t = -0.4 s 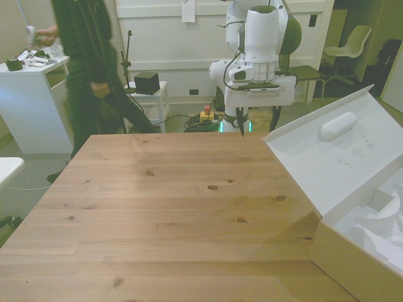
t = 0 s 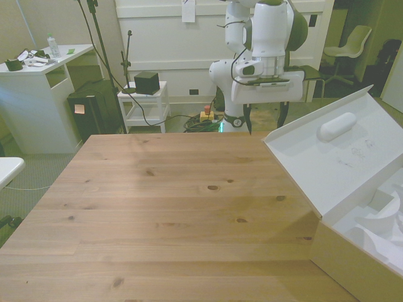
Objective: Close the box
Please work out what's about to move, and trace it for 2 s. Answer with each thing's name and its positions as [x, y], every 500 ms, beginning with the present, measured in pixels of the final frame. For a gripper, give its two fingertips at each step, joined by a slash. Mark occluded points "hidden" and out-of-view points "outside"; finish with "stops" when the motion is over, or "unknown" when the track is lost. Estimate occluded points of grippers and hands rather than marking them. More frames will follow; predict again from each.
cardboard box with white interior: [351, 187] [351, 187] [359, 195] [364, 209] [365, 231]
gripper: [251, 131]/[276, 130] [270, 133]/[297, 129] [305, 125]/[335, 121] [378, 114]/outside [325, 101]/[359, 98]

